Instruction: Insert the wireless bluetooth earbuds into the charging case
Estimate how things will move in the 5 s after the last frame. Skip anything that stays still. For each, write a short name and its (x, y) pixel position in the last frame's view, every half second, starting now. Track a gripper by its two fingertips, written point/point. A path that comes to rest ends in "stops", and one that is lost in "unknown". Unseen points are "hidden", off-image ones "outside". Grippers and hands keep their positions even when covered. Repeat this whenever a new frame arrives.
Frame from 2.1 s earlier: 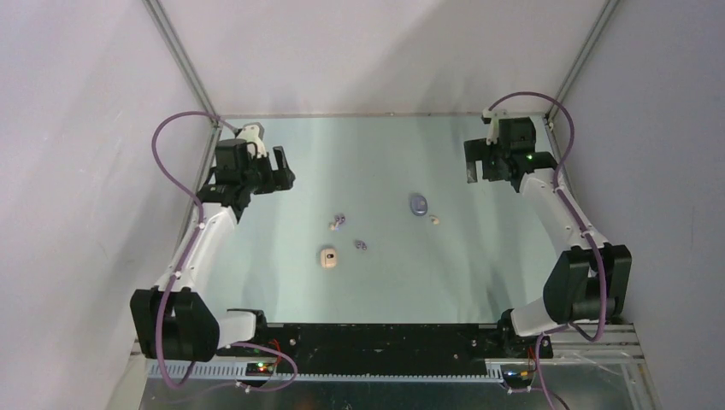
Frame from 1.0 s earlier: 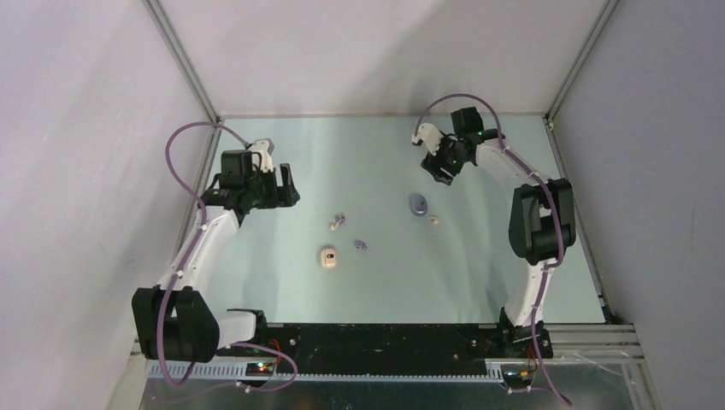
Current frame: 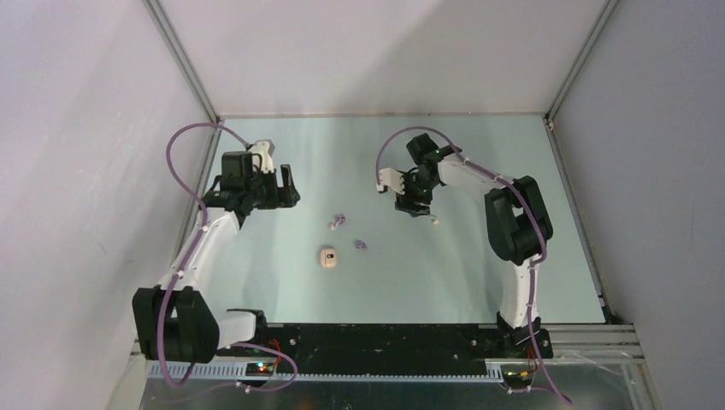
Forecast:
purple charging case: hidden hidden (418, 204) (418, 204) (410, 195) (379, 154) (366, 136) (364, 131) (361, 137) (359, 148) (356, 155)
robot's left gripper: (273, 197)/(298, 196) (283, 196)/(307, 196) (294, 196)/(315, 198) (294, 196)/(315, 198) (300, 177)/(320, 179) (348, 128)/(365, 144) (352, 127)/(364, 140) (363, 133)/(365, 135) (359, 139)/(360, 143) (354, 153)/(355, 158) (354, 155)/(355, 161)
robot's right gripper: (413, 215)/(412, 196) (418, 205)/(416, 184) (423, 212)/(417, 193) (424, 215)/(419, 199) (419, 205)/(418, 191) (375, 145)/(380, 125) (366, 143)/(372, 123) (367, 140)/(373, 120) (380, 156)/(390, 123) (374, 161)/(377, 136) (365, 169)/(366, 151)

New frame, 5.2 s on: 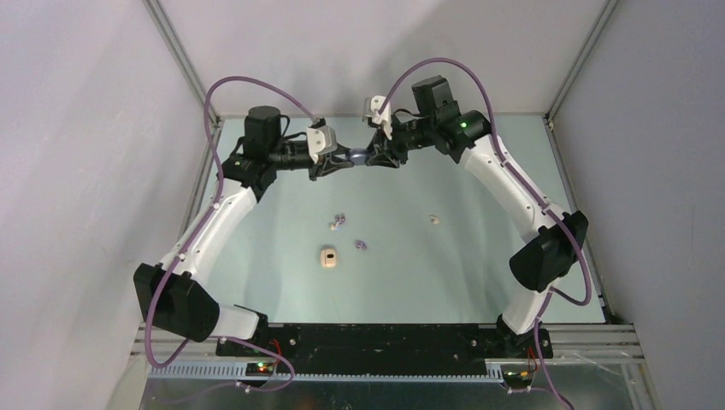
purple charging case: (356, 156) (354, 157) (353, 156) (354, 152) (355, 147) (341, 150) (315, 153) (298, 156) (297, 159) (297, 162) (297, 165)
robot's left gripper: (354, 156)/(355, 162) (353, 150)/(357, 169) (357, 158)/(358, 164) (357, 154)/(359, 161) (356, 153)/(358, 160) (345, 159)/(347, 164) (317, 159)/(322, 162) (302, 163)/(307, 165) (301, 164)/(306, 166) (302, 168)/(307, 169) (301, 170)/(306, 172)
robot's right gripper: (365, 163)/(366, 152) (362, 164)/(362, 157) (362, 161)/(362, 154) (361, 159)/(363, 146) (368, 142)/(373, 129) (384, 157)/(389, 139) (377, 197)/(379, 189) (367, 240)/(369, 234) (364, 242)/(366, 237) (362, 243)/(363, 238) (358, 248)/(359, 244)

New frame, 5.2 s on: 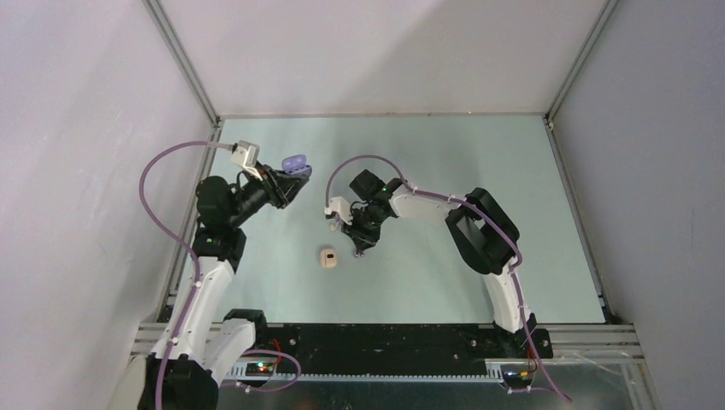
purple charging case: (297, 167) (296, 169) (299, 170) (320, 167) (337, 152) (351, 140) (355, 138) (359, 135) stops
purple earbud: (358, 253) (362, 257) (367, 232) hidden hidden (364, 126) (360, 131) (356, 136) stops
robot's left gripper: (301, 174)/(306, 176) (300, 175)/(306, 178) (303, 177)/(308, 179) (325, 173)/(330, 176) (346, 144)/(351, 148) (353, 142)/(359, 148) (360, 142)/(365, 148) (363, 139)/(369, 146) stops
robot's right gripper: (359, 251)/(359, 247) (359, 256)/(359, 256) (365, 225)/(365, 225) (373, 142)/(373, 142) (379, 116)/(379, 116) (368, 119)/(368, 119) (360, 127)/(360, 127) (359, 129)/(359, 129) stops

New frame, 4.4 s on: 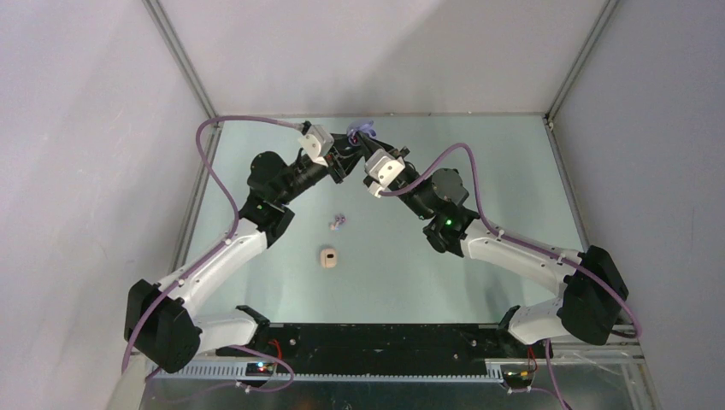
purple charging case: (361, 133) (359, 129) (359, 131) (360, 140) (361, 155) (360, 166) (359, 175) (357, 176) hidden hidden (358, 163)
purple earbud: (353, 138) (351, 136) (352, 137) (354, 145) (358, 159) (357, 170) (356, 178) hidden hidden hidden hidden
robot's left gripper: (365, 137)/(370, 144) (362, 135)/(368, 141) (362, 137)/(368, 144) (363, 139)/(368, 145) (363, 158)/(367, 166) (364, 173)/(366, 182) (364, 175)/(366, 183) (363, 174)/(365, 182) (362, 174)/(364, 182) (361, 173)/(363, 182) (359, 166)/(362, 174)
robot's right gripper: (357, 132)/(357, 132) (356, 133)/(357, 132) (355, 135)/(356, 133) (359, 147)/(363, 140) (371, 155)/(374, 143) (368, 183)/(368, 173) (361, 183)/(361, 169) (360, 185)/(360, 171) (358, 187)/(358, 171) (356, 184)/(356, 171) (355, 182)/(355, 175)

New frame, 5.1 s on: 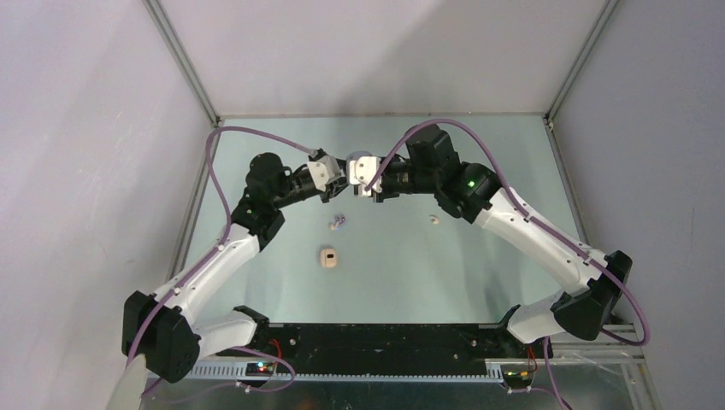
purple charging case: (358, 163) (357, 165) (356, 167) (355, 169) hidden hidden hidden (354, 163) (326, 149) (287, 155) (269, 161)
purple earbud: hidden hidden hidden hidden hidden hidden hidden hidden (323, 154) (286, 159) (267, 166)
robot's left gripper: (359, 166)/(362, 174) (360, 167)/(363, 176) (360, 171)/(363, 179) (359, 170)/(362, 178) (359, 172)/(362, 180) (359, 174)/(362, 183) (359, 170)/(362, 179) (360, 168)/(363, 176) (328, 154)/(334, 159) (286, 162)/(293, 164) (269, 167)/(277, 168)
robot's right gripper: (355, 182)/(355, 175) (354, 180)/(354, 174) (353, 179)/(353, 174) (353, 183)/(353, 181) (357, 184)/(356, 181) (356, 183)/(355, 177) (353, 184)/(353, 179) (358, 182)/(358, 177) (371, 194)/(374, 175) (351, 219)/(351, 216) (342, 227)/(341, 225)

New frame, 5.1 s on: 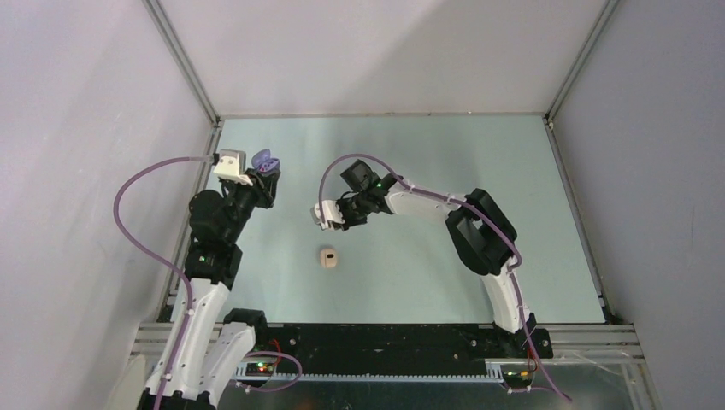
purple charging case: (265, 162) (264, 163) (265, 163) (266, 163) (270, 161) (293, 170) (324, 186) (349, 198) (353, 205) (354, 193) (354, 197)
purple earbud: (264, 168) (263, 168) (264, 168) (264, 167) (269, 166) (291, 175) (319, 189) (343, 199) (346, 205) (348, 194) (348, 197)
purple earbud: hidden hidden hidden hidden hidden (398, 242) (396, 215) (379, 203) (364, 206) stops
robot's left gripper: (269, 168)/(277, 169) (268, 169)/(276, 170) (269, 169)/(276, 170) (269, 169)/(276, 170) (273, 167)/(280, 168) (295, 174)/(301, 177) (324, 193)/(327, 199) (350, 203)/(349, 211) (351, 214)/(350, 221) (355, 196)/(354, 204) (353, 209)/(351, 217)
robot's right gripper: (340, 226)/(339, 223) (341, 225)/(340, 223) (343, 221)/(341, 218) (342, 218)/(342, 218) (369, 230)/(369, 230) (396, 245)/(396, 245) (394, 221)/(394, 221) (381, 201)/(381, 201) (366, 206)/(366, 206) stops

